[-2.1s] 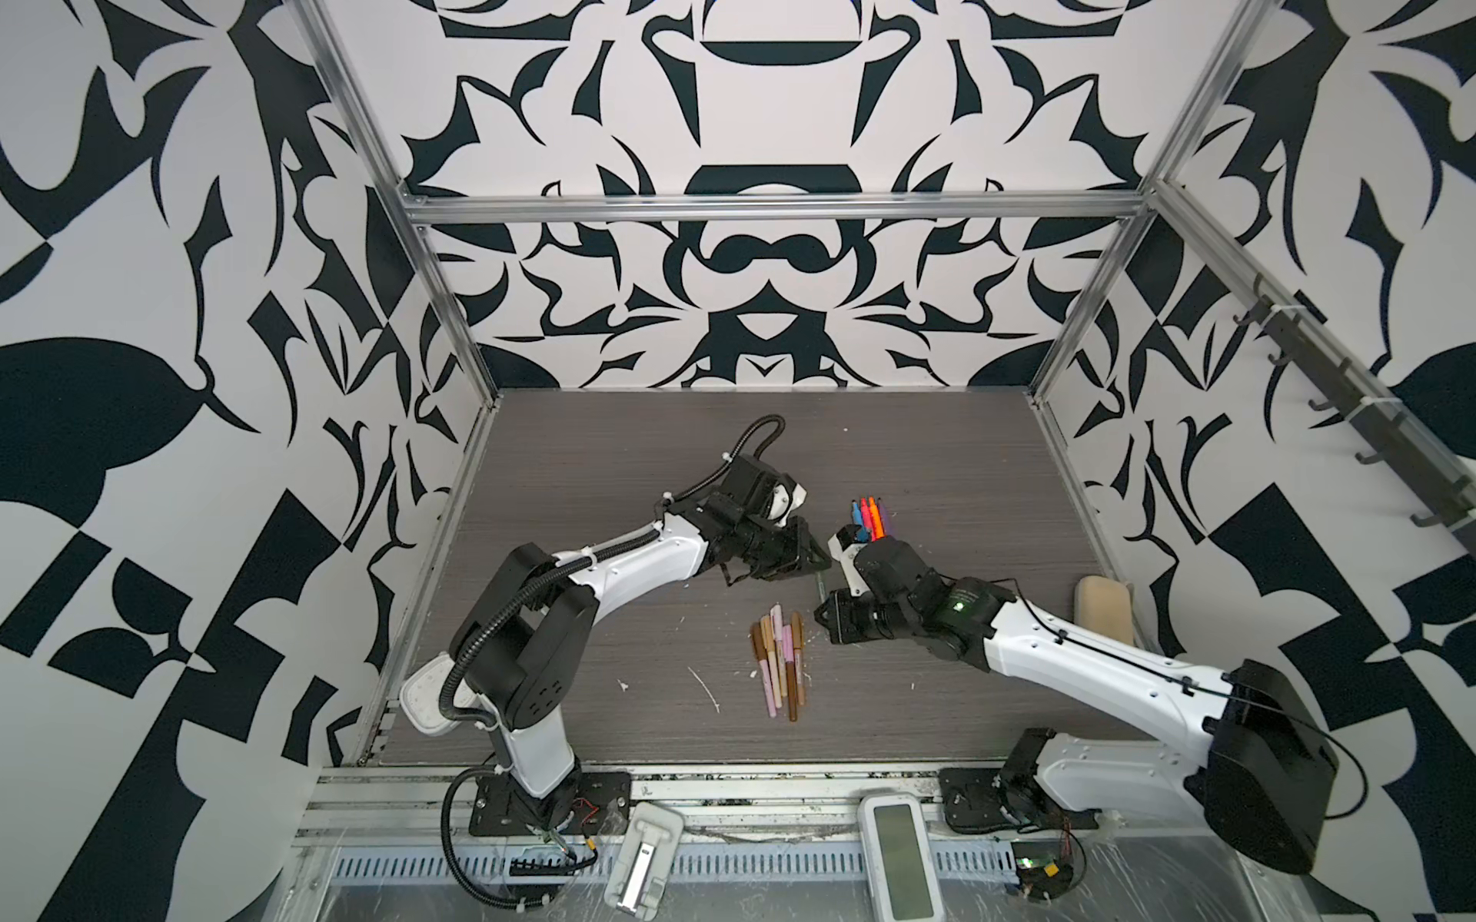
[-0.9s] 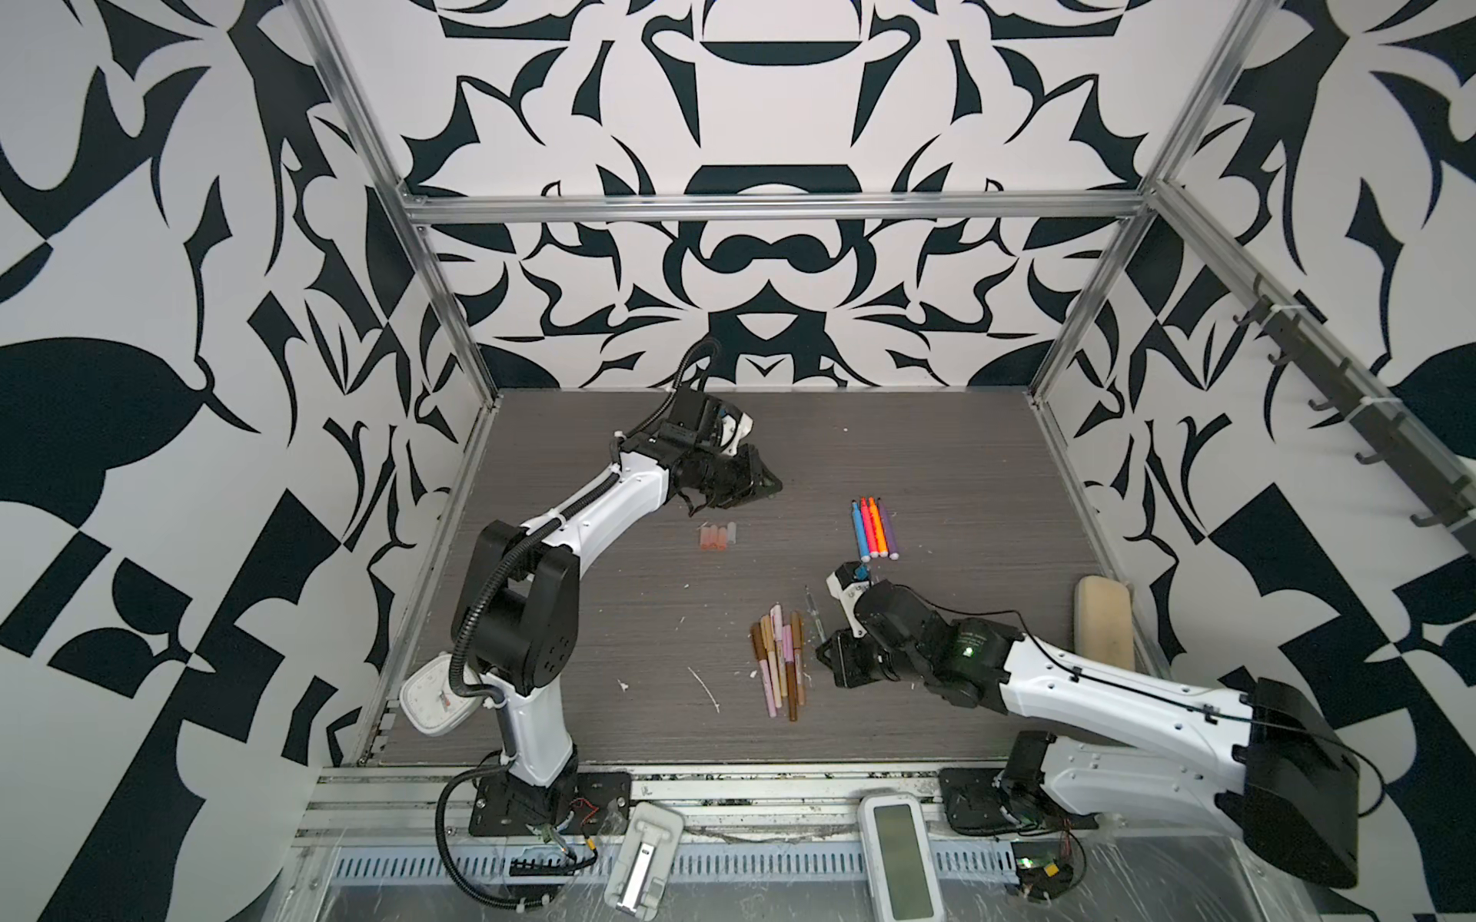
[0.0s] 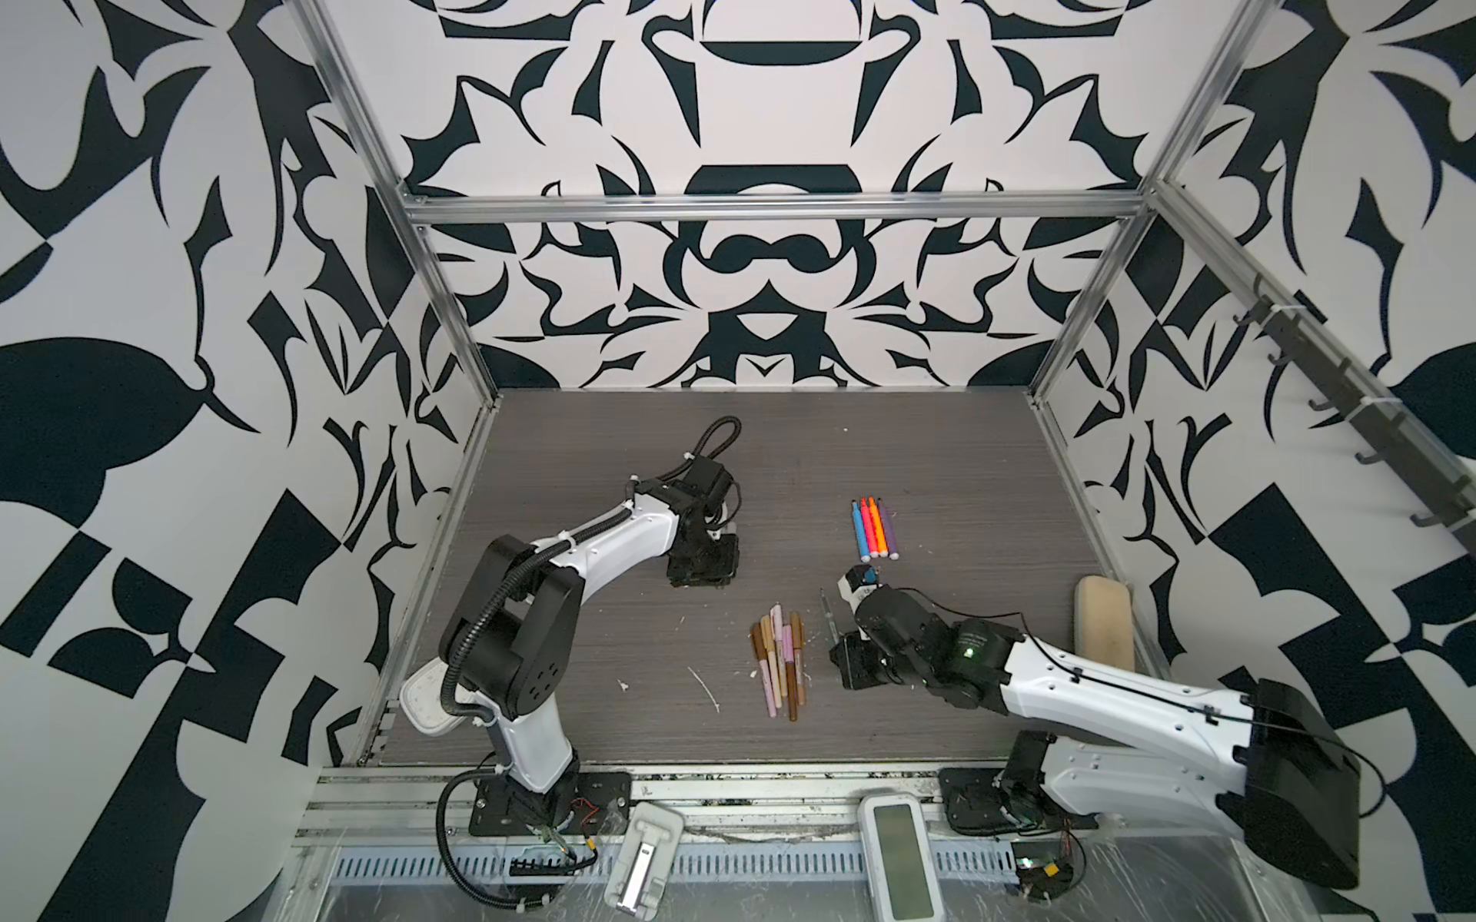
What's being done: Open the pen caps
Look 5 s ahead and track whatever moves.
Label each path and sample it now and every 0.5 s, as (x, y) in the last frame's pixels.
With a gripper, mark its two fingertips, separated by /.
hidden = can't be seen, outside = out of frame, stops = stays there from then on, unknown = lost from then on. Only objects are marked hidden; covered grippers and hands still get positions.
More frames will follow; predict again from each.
green pen body: (833, 629) (835, 629) (835, 629) (849, 619) (863, 609) hidden hidden hidden hidden hidden hidden
robot's right gripper: (832, 656)/(836, 655) (834, 655)/(838, 655) (834, 656)/(838, 655) (838, 656)/(843, 656) (867, 625)/(871, 624) (863, 605)/(867, 604) (859, 599)/(863, 599) (858, 594)/(863, 594) (856, 594)/(865, 594) (849, 594)/(870, 593) (854, 576)/(876, 575)

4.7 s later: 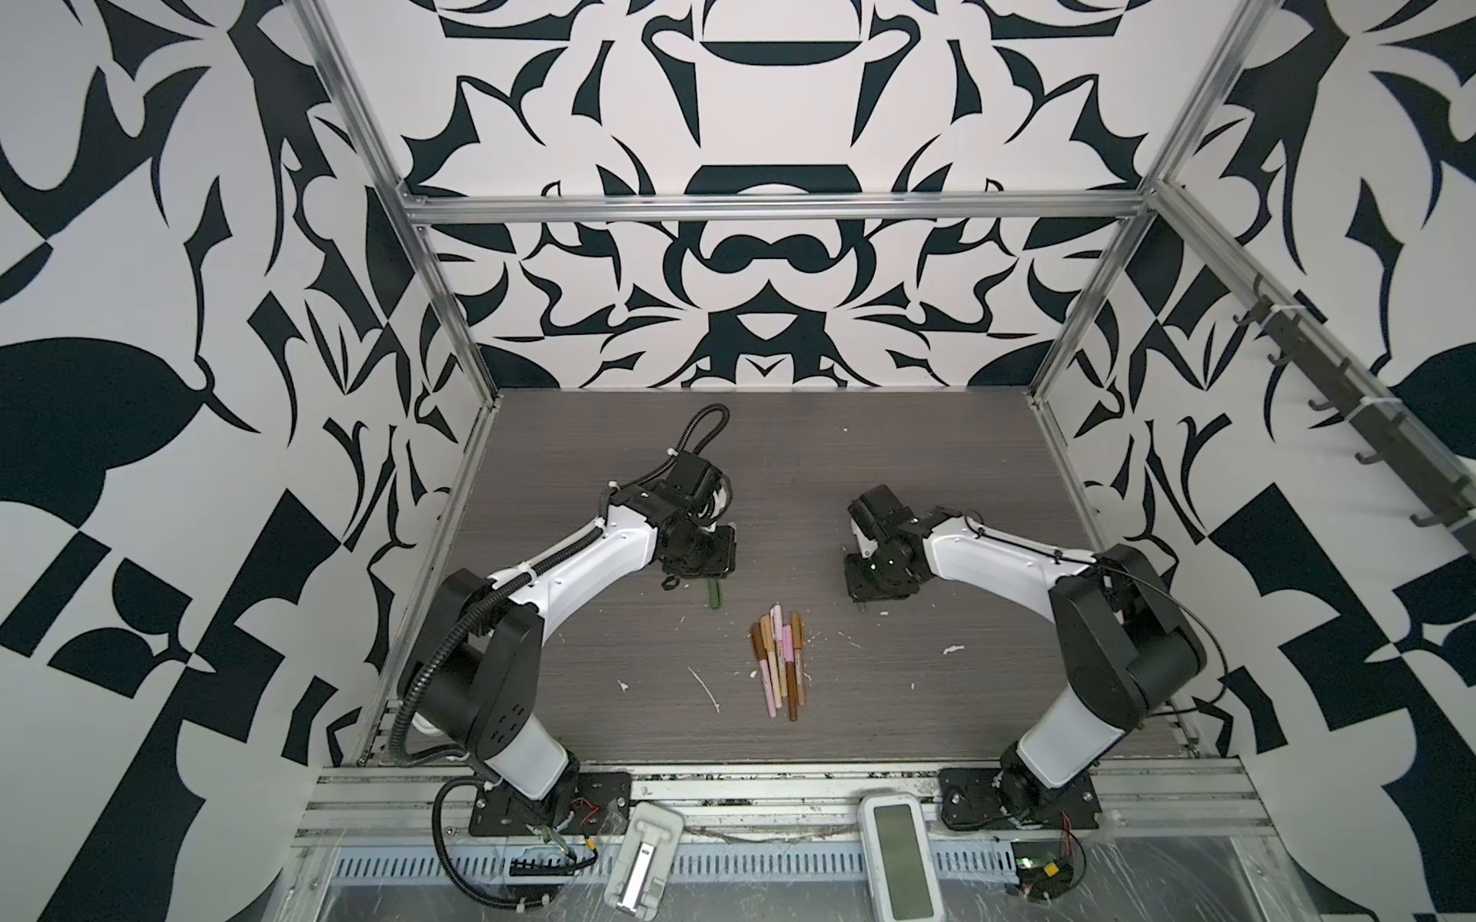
robot's left gripper: (720, 568)/(734, 567) (721, 569)/(735, 568) (725, 565)/(739, 564) (725, 572)/(738, 571) (726, 572)/(740, 571) (727, 570)/(740, 569) (725, 573)/(739, 571) (725, 573)/(739, 571) (725, 573)/(739, 571) (733, 570)/(747, 569) (756, 568)/(771, 563)
robot's right gripper: (850, 591)/(872, 589) (855, 579)/(877, 579) (818, 645)/(840, 642) (797, 680)/(812, 677) (804, 677)/(818, 674) (793, 676)/(807, 673) (814, 679)/(828, 676) (816, 684)/(828, 680) (813, 688)/(822, 684) (818, 684)/(823, 682) (828, 648)/(833, 647)

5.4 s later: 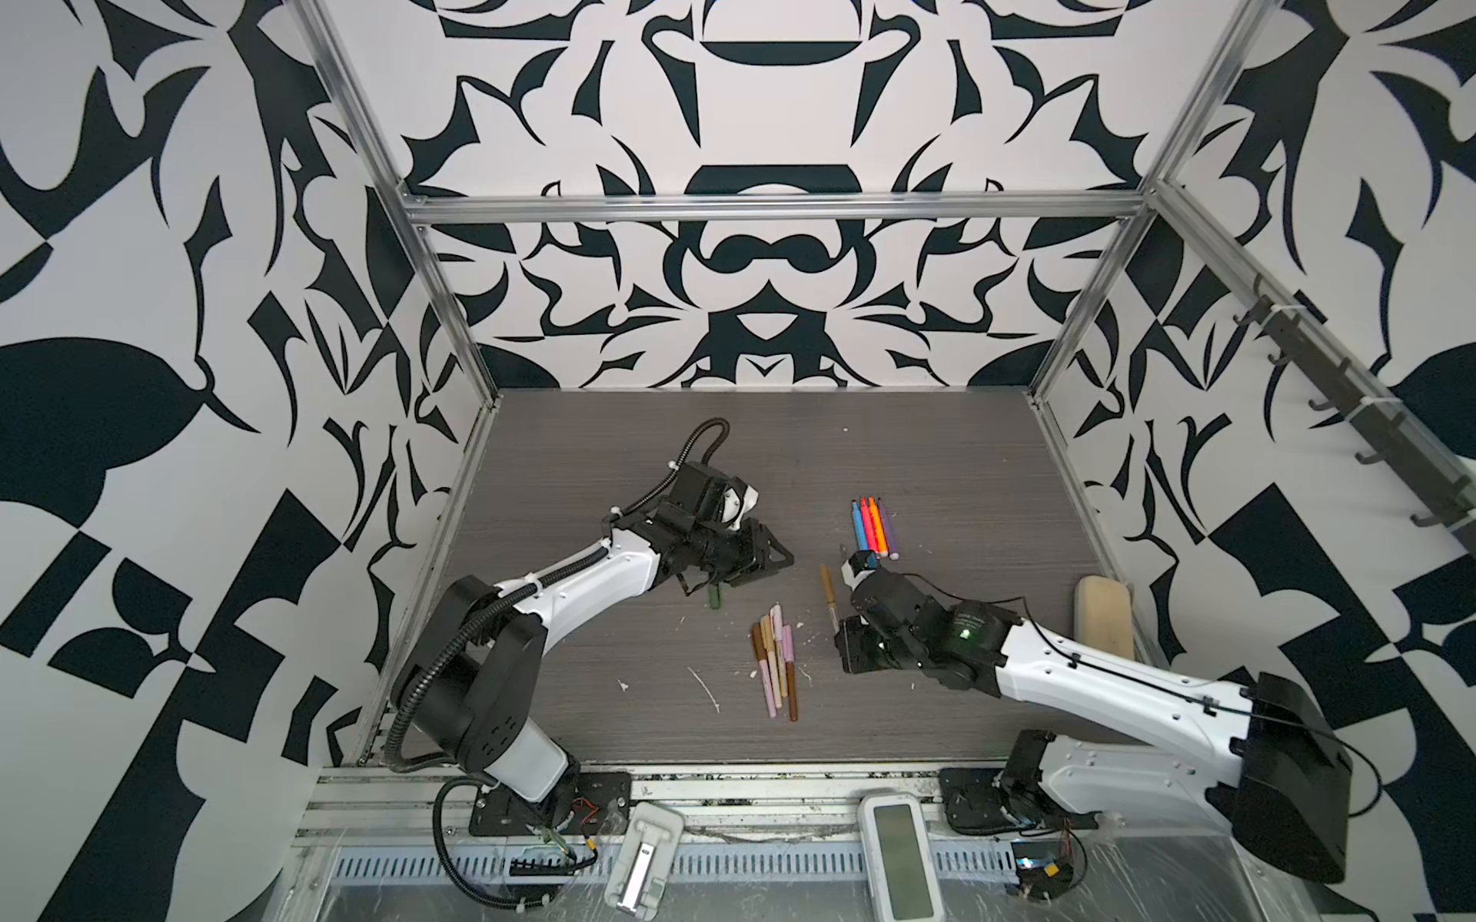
tan pen body: (835, 615) (829, 617) (823, 619) (820, 620) (817, 620) (819, 616) (821, 609) (818, 598) (812, 585) (812, 579) (816, 570)
tan pen cap: (826, 581) (821, 584) (816, 587) (813, 588) (812, 588) (814, 585) (816, 579) (815, 566) (807, 551) (807, 542) (812, 534)
robot's left gripper: (779, 570)/(794, 562) (803, 595)/(818, 587) (812, 592)/(827, 584) (814, 591)/(826, 585) (815, 590)/(821, 587) (818, 588)/(824, 585) (822, 584)/(827, 582) (815, 569)/(821, 566) (808, 548)/(813, 544) (807, 538)/(812, 535) (810, 528)/(816, 524)
robot's right gripper: (835, 642)/(840, 641) (828, 639)/(832, 639) (821, 641)/(826, 641) (819, 641)/(824, 641) (816, 642)/(820, 642) (813, 635)/(825, 635) (814, 624)/(816, 624) (810, 615)/(814, 615) (803, 596)/(806, 597) (802, 588)/(806, 588) (807, 578)/(810, 578)

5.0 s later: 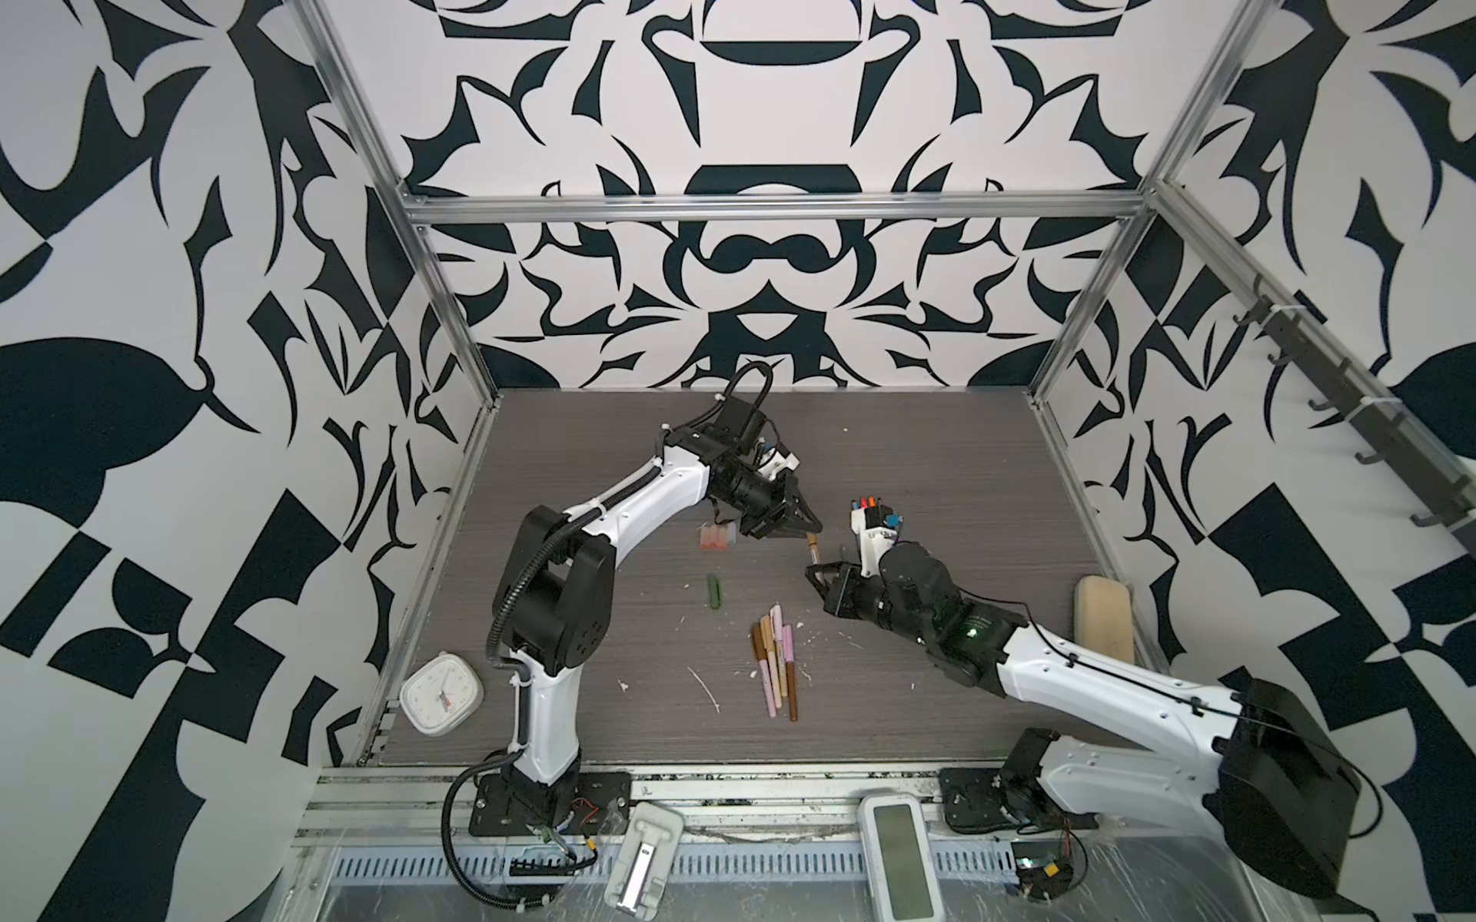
tan pen body: (816, 569) (824, 638) (827, 644) (823, 645) (820, 640) stops
tan pen cap: (812, 535) (752, 451) (734, 474) (706, 539) (698, 567) (698, 587) stops
robot's left gripper: (810, 528)/(816, 524) (737, 437)/(743, 434) (734, 475)/(740, 472) (706, 535)/(712, 533) (692, 575)/(699, 572) (696, 587)/(702, 585) (703, 593)/(709, 591) stops
robot's right gripper: (807, 578)/(810, 578) (825, 656)/(829, 657) (827, 657)/(830, 658) (824, 664)/(828, 664) (817, 654)/(821, 654) (820, 652)/(824, 653) stops

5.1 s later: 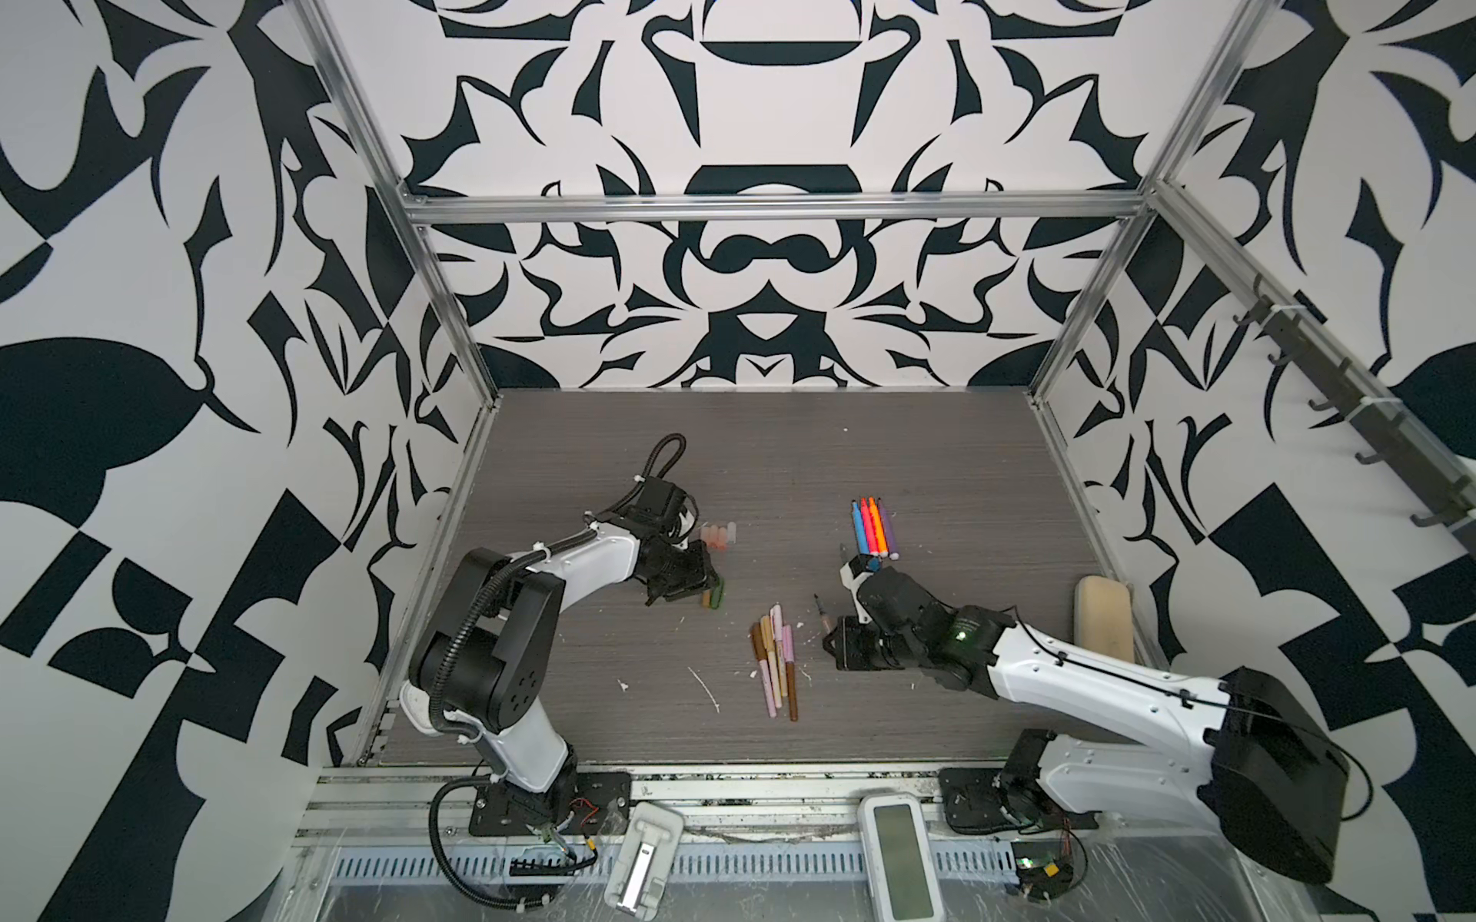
tan pen body: (826, 629) (828, 632) hidden hidden hidden (849, 588) stops
robot's left gripper: (702, 589)/(719, 583) (706, 587)/(722, 581) (705, 565)/(722, 559) stops
robot's right gripper: (824, 644)/(829, 645) (827, 647)/(831, 647) (835, 615)/(840, 615) (843, 599)/(848, 598) (842, 592)/(848, 591) (841, 596)/(854, 592) (838, 594)/(850, 591) (819, 646)/(828, 643) (789, 713)/(798, 710) (797, 704)/(805, 702) (824, 683)/(833, 682)

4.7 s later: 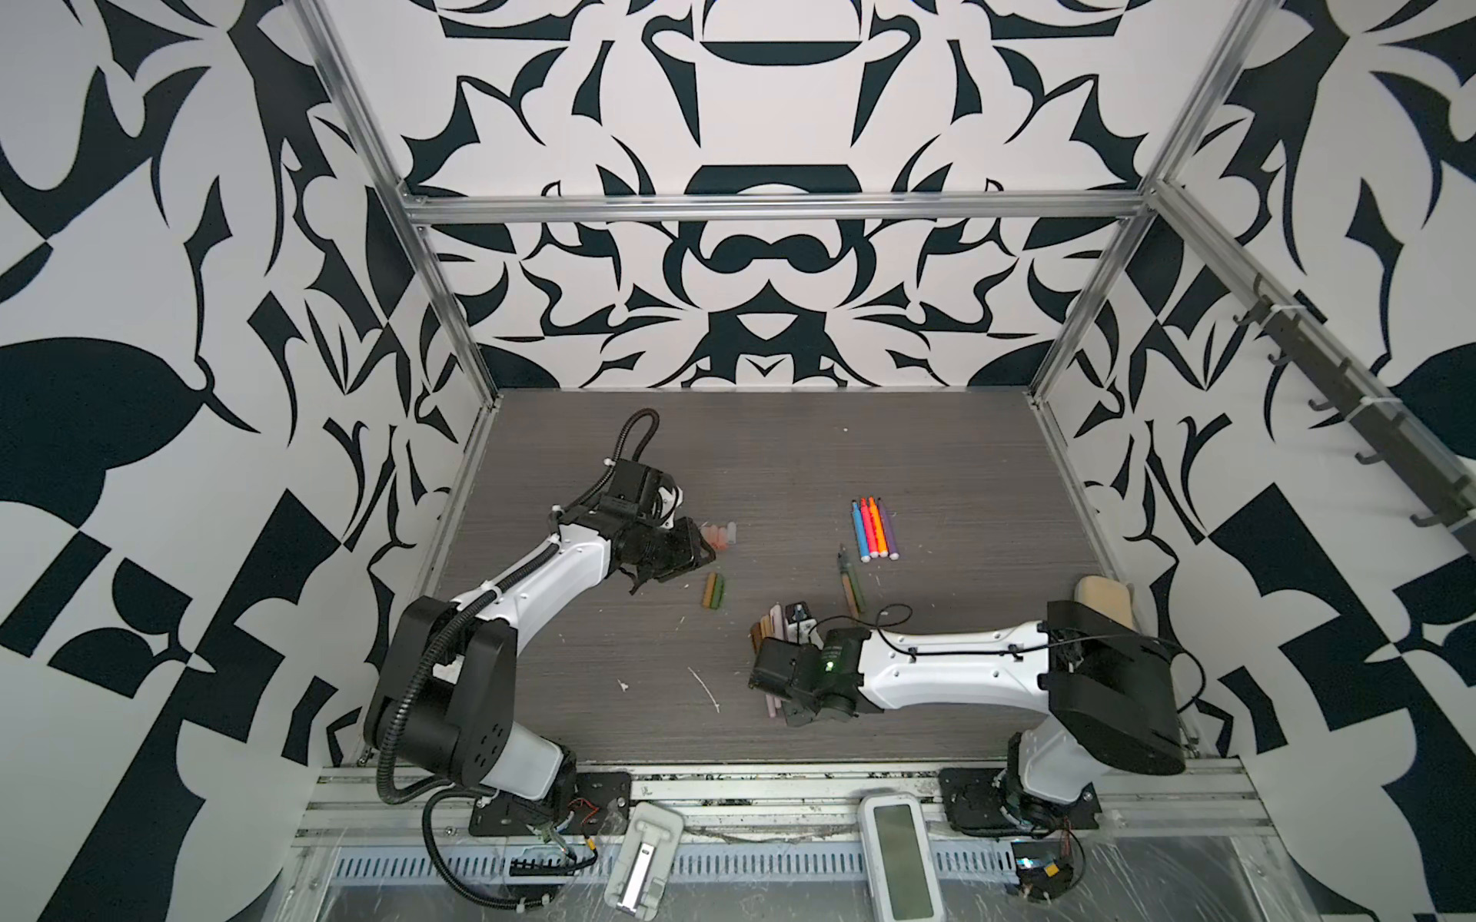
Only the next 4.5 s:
robot's left gripper: (697, 563)/(714, 556) (697, 563)/(714, 556) (700, 565)/(716, 558) (726, 580)/(741, 572) (766, 586)/(781, 576) (785, 582)/(800, 572) (791, 585)/(804, 577) (801, 579)/(804, 576) stops
robot's right gripper: (806, 694)/(814, 692) (826, 682)/(836, 680) (828, 678)/(831, 678) (825, 635)/(829, 635) (819, 637)/(823, 636) (812, 642)/(815, 642) (808, 641)/(811, 641) (799, 639)/(814, 638) (799, 623)/(815, 623) (794, 620)/(797, 620)

